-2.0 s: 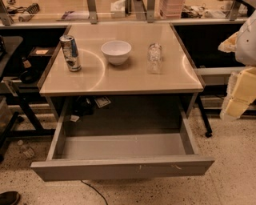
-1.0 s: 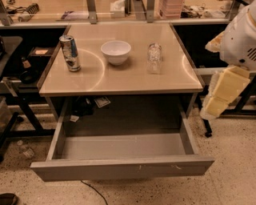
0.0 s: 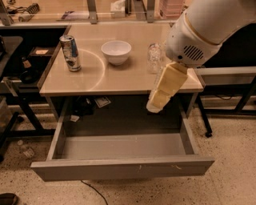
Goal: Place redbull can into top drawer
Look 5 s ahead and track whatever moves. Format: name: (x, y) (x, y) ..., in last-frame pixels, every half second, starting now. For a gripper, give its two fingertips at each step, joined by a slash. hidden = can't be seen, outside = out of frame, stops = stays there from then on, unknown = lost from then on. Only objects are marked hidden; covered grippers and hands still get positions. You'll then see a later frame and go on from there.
robot gripper: (152, 109)/(164, 45) (140, 109)/(155, 51) (128, 102)/(145, 51) (119, 94)/(138, 49) (111, 86)/(130, 48) (104, 81)/(123, 45) (98, 76)/(116, 42) (95, 76)/(113, 43) (82, 73)/(100, 42) (71, 70)/(88, 41) (65, 68)/(82, 39)

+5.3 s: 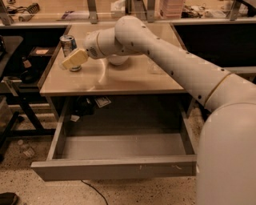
Red Bull can: (70, 54) (70, 54) (70, 54) (70, 54) (69, 54) (69, 54) (72, 54) (75, 56) (78, 64) (81, 68) (90, 82)
robot gripper: (62, 66)/(78, 38) (60, 65)/(75, 38) (60, 61)/(72, 40) (61, 56)/(69, 44) (62, 54)/(68, 46) (63, 54)/(68, 46) (64, 55)/(71, 46) (67, 57)/(75, 48) (68, 64)/(78, 54) (71, 69)/(82, 59) (80, 82)/(93, 72)

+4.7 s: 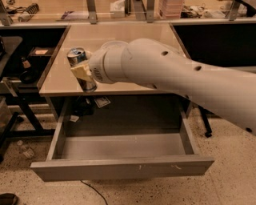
Red Bull can: (82, 70) (93, 89) (97, 102) (100, 109) (107, 115) (109, 115) (110, 117) (113, 119) (115, 120) (116, 120) (118, 121)
robot gripper: (72, 70)/(83, 60) (83, 89)/(96, 79) (87, 101)/(101, 91) (90, 108)/(105, 99) (99, 113)/(114, 106) (100, 114)/(115, 107) (101, 115)/(116, 109) (104, 117)/(119, 112) (107, 118)/(121, 113) (108, 119)/(123, 114) (110, 119)/(125, 115)

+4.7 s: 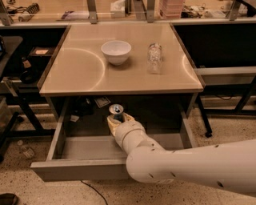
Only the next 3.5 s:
Red Bull can: (117, 121) (118, 121) (120, 121) (121, 120) (121, 120) (122, 120) (124, 121) (124, 121)
robot gripper: (109, 119)/(124, 115) (110, 119)/(125, 115) (112, 119)/(126, 115) (113, 119)/(127, 115) (114, 119)/(129, 115) (115, 119)/(130, 115) (114, 119)/(133, 115) (107, 123)/(140, 114)

